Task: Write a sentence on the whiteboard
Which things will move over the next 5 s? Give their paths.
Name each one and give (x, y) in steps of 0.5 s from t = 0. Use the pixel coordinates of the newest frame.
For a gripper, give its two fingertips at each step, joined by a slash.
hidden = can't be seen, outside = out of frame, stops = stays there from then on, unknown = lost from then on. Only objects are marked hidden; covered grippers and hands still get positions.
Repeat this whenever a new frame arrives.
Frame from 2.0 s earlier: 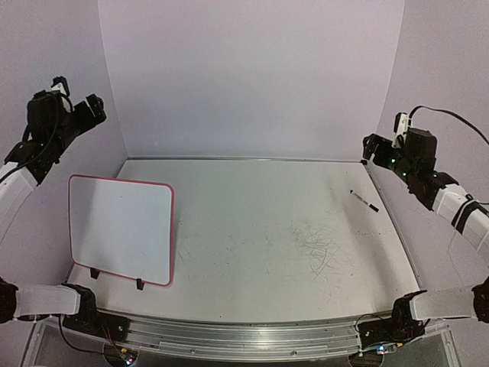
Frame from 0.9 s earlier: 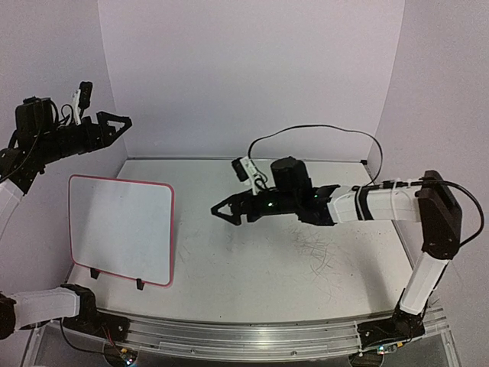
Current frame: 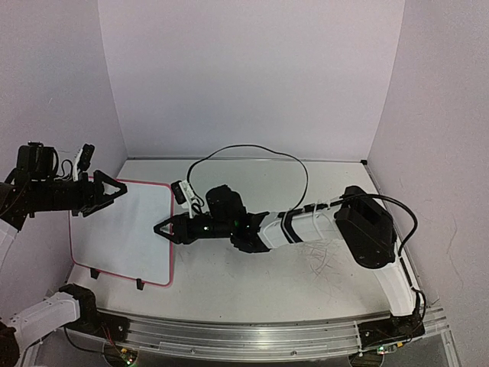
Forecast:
red-framed whiteboard: (121, 230) (121, 231) (127, 224) (137, 215) (157, 198) (168, 195) (194, 192) (234, 189) (250, 189) stops
left gripper: (127, 190)/(125, 186) (128, 196)/(126, 192) (125, 226)/(133, 216) (135, 247)/(143, 234) (177, 251)/(167, 238) (192, 249)/(182, 239) (222, 247)/(212, 237) (268, 245)/(258, 237) (289, 248)/(278, 240) (259, 242)/(249, 234) (227, 235)/(219, 229)
right gripper: (154, 230)/(156, 227) (154, 232)/(155, 229) (162, 226)/(162, 223) (172, 216)/(173, 213) (194, 198)/(195, 195) (207, 194)/(208, 191) (236, 188)/(236, 185) (279, 187)/(279, 184) (295, 188)/(296, 185) (297, 190)/(298, 187) (298, 192)/(300, 188)

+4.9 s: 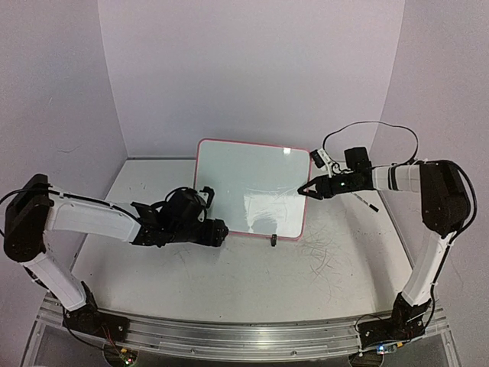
red-framed whiteboard: (251, 189) (251, 189) (251, 190) (254, 191) (263, 196) stops
white marker pen: (364, 201) (364, 201) (364, 201) (364, 201) (364, 201) (364, 201) (364, 201) (364, 201) (363, 202) (361, 205) (347, 195)
black marker cap: (374, 208) (374, 208) (374, 208) (374, 208) (374, 208) (374, 208) (374, 208) (374, 208) (371, 209) (366, 212) (349, 209)
left gripper: (227, 234)/(219, 228) (227, 238)/(219, 232) (228, 241)/(219, 236) (233, 244)/(224, 240) (247, 249)/(236, 247) (257, 253)/(242, 251) (256, 246)/(237, 242) (259, 233)/(238, 226) (269, 221)/(244, 209) (277, 212)/(249, 195) (276, 199)/(258, 188)
right gripper: (298, 192)/(300, 189) (300, 190)/(302, 187) (302, 189)/(304, 186) (320, 171)/(323, 169) (334, 164)/(337, 161) (343, 161)/(347, 158) (350, 174)/(354, 170) (353, 183)/(359, 180) (354, 187)/(360, 186) (355, 195)/(358, 193) (342, 181)/(345, 179)

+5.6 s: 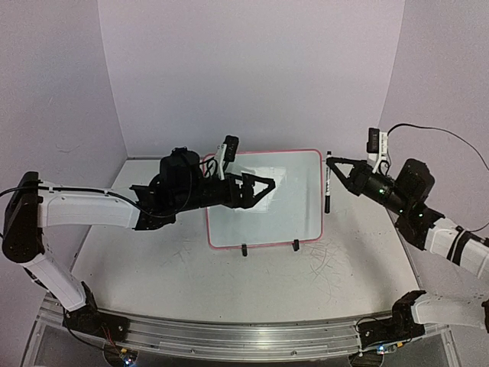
white marker pen: (328, 182) (291, 178) (282, 173) (276, 177) (261, 189) (254, 201) (255, 204) (256, 207) stops
black marker cap: (327, 204) (288, 201) (278, 198) (270, 200) (247, 206) (235, 213) (236, 215) (237, 218) stops
left gripper: (275, 184)/(272, 181) (285, 201)/(282, 198) (286, 205)/(285, 202) (278, 208)/(277, 205) (252, 215)/(250, 212) (238, 222)/(236, 218) (239, 223)/(237, 220) (241, 226)/(239, 222) stops
right gripper: (326, 162)/(329, 159) (292, 157)/(294, 154) (283, 153)/(285, 150) (281, 158)/(283, 154) (279, 173)/(281, 170) (267, 180)/(268, 176) (257, 205)/(255, 201) (253, 208)/(251, 205) (251, 213)/(249, 210) stops

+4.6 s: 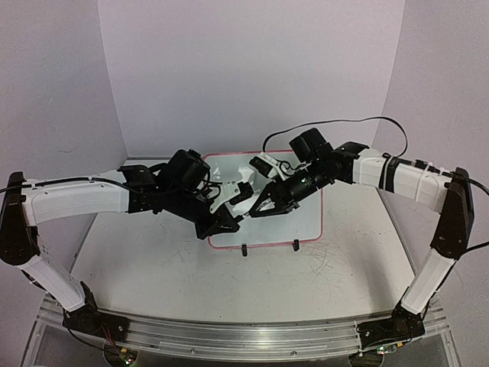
white marker pen: (256, 209) (255, 209) (258, 211) (280, 198) (332, 163) (363, 132) (362, 131) (362, 130) (359, 130) stops
black marker cap: (236, 220) (236, 221) (236, 222) (226, 214) (202, 195) hidden hidden hidden hidden hidden hidden
left gripper: (239, 229)/(237, 225) (238, 229)/(236, 226) (242, 226)/(240, 222) (232, 217)/(230, 212) (197, 196)/(196, 192) (171, 196)/(168, 193) (171, 216)/(167, 213) (170, 234)/(166, 232) (166, 242)/(161, 240) (164, 249)/(158, 248) (164, 251)/(157, 250)
right gripper: (250, 216)/(248, 213) (249, 215)/(248, 212) (250, 218)/(248, 214) (273, 204)/(272, 200) (330, 166)/(331, 161) (359, 135)/(362, 130) (358, 134)/(361, 129) (357, 133)/(360, 128) (354, 133)/(357, 129) stops

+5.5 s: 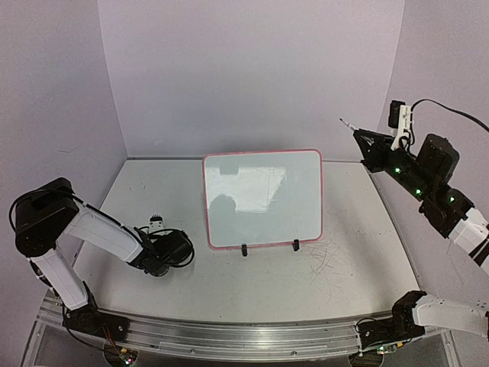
white marker pen: (358, 131) (347, 145) (333, 160) (295, 174) (287, 171) (281, 167) (279, 166) (274, 167) (251, 172) (240, 172) (231, 173)
left gripper: (164, 252)/(156, 252) (159, 216)/(151, 213) (155, 183)/(148, 177) (169, 167)/(165, 164) (174, 171)/(174, 166) (179, 176)/(182, 169) (189, 183)/(194, 176) (203, 189)/(205, 184) (206, 182)/(206, 178) stops
right gripper: (353, 135)/(356, 130) (343, 148)/(345, 143) (329, 161)/(331, 157) (290, 176)/(291, 170) (282, 173)/(283, 168) (276, 169)/(277, 164) (273, 167)/(275, 163) (267, 169)/(270, 164) (246, 174)/(248, 168) (234, 174)/(236, 169) (225, 174)/(228, 169)

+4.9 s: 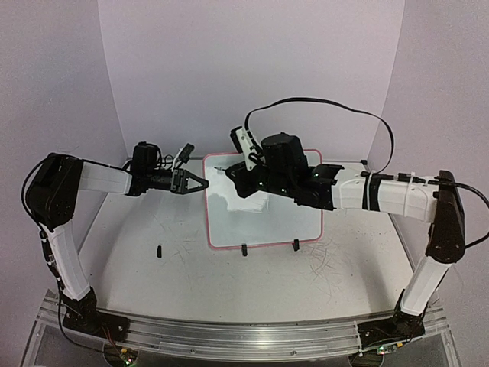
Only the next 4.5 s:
white marker pen: (231, 173) (231, 173) (227, 172) (225, 171) (225, 173) (225, 174) (225, 174) (224, 183) (225, 183) (227, 176)
right gripper: (225, 174)/(228, 169) (225, 173)/(227, 169) (221, 171)/(224, 167) (220, 171)/(222, 167) (220, 172)/(222, 169) (219, 174)/(222, 170) (219, 174)/(222, 170) (217, 182)/(221, 178) (219, 182)/(222, 178) (222, 175)/(225, 171)

